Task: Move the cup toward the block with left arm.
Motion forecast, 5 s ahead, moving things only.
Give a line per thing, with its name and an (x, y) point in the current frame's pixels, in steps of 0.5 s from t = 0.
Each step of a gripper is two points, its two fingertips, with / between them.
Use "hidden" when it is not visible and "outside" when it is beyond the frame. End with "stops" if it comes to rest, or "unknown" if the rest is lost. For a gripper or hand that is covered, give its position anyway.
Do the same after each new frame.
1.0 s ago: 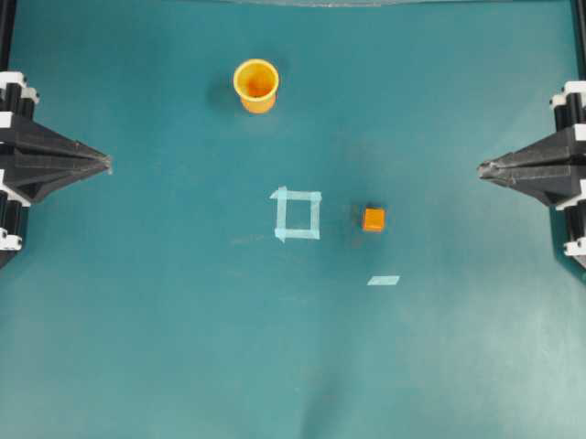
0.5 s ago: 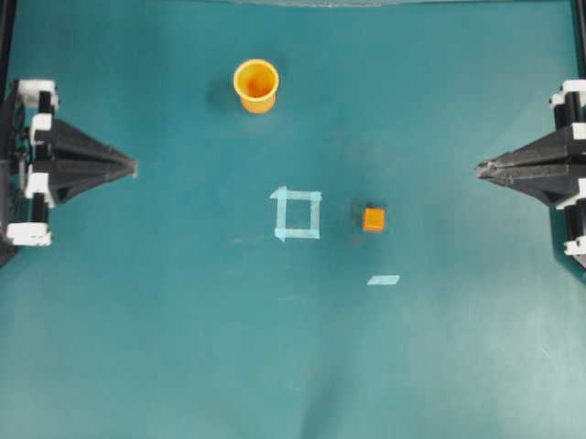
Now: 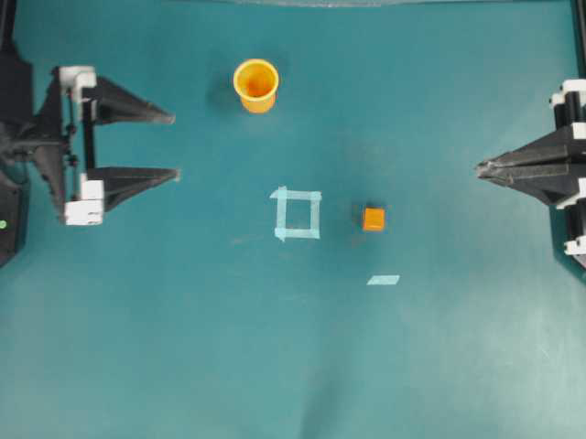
orange cup: (256, 86) (256, 86) (256, 86) (256, 86) (256, 86) (272, 96) (312, 122) (353, 147) (389, 174) (393, 188) (379, 193)
robot's left gripper: (169, 110)/(173, 175) (220, 71)/(238, 129) (216, 71)/(238, 122) (232, 81)/(255, 128) (246, 68)/(269, 114) (260, 62)/(281, 104) (288, 100)/(302, 141) (349, 135)/(358, 180) (395, 157)/(400, 204) (402, 170)/(406, 218) (388, 175)/(392, 221)

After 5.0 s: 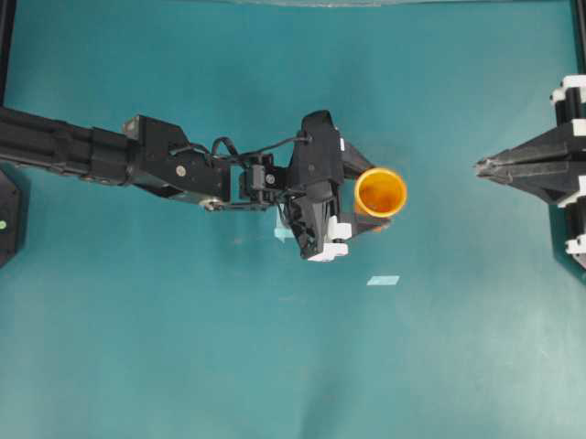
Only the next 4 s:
orange cup: (379, 193) (384, 185) (389, 181) (392, 184) (389, 187) (383, 190) stops
robot's left gripper: (388, 175)/(392, 221) (392, 166)/(396, 212) (398, 165)/(403, 211) (401, 166)/(405, 212) (397, 169)/(401, 214) (391, 171)/(396, 217) stops

